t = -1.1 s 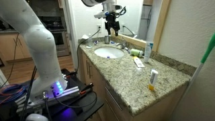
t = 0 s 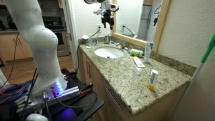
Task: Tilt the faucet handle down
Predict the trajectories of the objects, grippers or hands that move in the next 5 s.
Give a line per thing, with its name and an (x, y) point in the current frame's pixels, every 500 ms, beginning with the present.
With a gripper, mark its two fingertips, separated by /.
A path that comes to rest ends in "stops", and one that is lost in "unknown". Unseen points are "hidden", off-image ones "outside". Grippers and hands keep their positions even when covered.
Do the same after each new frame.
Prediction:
black robot gripper: (105, 28)/(111, 29) (109, 30)/(115, 31) (113, 31)/(118, 33) (117, 33)/(121, 36) (118, 34)/(122, 37) (119, 36)/(123, 38) (121, 37)/(124, 39) (123, 38)/(125, 39) (123, 39)/(124, 39) (122, 39)/(123, 39) (121, 39)/(122, 39)

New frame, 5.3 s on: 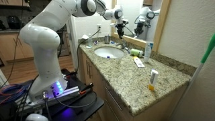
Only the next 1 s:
black robot gripper: (120, 39)/(121, 39) (119, 41)/(120, 41) (119, 43)/(120, 43)

